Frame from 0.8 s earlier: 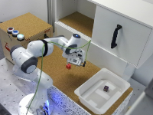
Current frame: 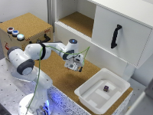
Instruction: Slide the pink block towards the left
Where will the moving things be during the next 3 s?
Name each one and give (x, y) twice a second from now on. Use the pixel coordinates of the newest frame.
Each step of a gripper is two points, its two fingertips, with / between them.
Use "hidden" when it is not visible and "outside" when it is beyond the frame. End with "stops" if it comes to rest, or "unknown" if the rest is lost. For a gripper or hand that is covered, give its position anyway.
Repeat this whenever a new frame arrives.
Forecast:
gripper: (77, 67)/(70, 65) (74, 67)/(72, 66) (72, 68)/(72, 68) (72, 67)/(72, 67) (69, 65)/(69, 65) (67, 62)/(67, 62) (65, 61)/(65, 61)

